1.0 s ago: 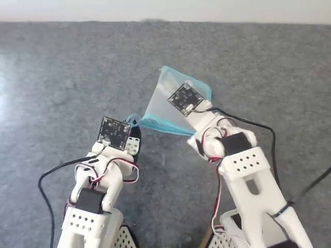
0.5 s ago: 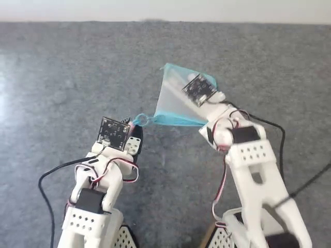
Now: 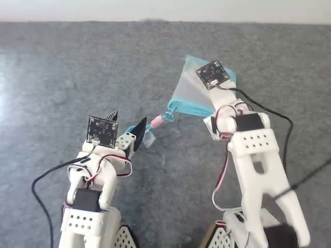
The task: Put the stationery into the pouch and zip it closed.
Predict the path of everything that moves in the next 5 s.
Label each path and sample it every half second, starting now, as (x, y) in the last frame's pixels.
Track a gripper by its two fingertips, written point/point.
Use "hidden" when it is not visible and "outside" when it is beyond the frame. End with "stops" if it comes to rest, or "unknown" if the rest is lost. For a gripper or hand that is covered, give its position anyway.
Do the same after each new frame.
blue mesh zipper pouch: (202, 88) (202, 98) (201, 107) (201, 112) stops
pink and yellow pen: (203, 90) (202, 99) (202, 108) (201, 113) stops
left gripper: (117, 111)/(146, 117) (116, 111)/(145, 117) (115, 112)/(144, 117) (115, 120)/(144, 125) (118, 139)/(146, 144) (119, 155)/(148, 160) stops
right gripper: (214, 91)/(209, 93) (222, 110)/(215, 113) (230, 129)/(221, 133) (237, 144)/(226, 148) (240, 151)/(231, 155) (242, 158)/(235, 161) stops

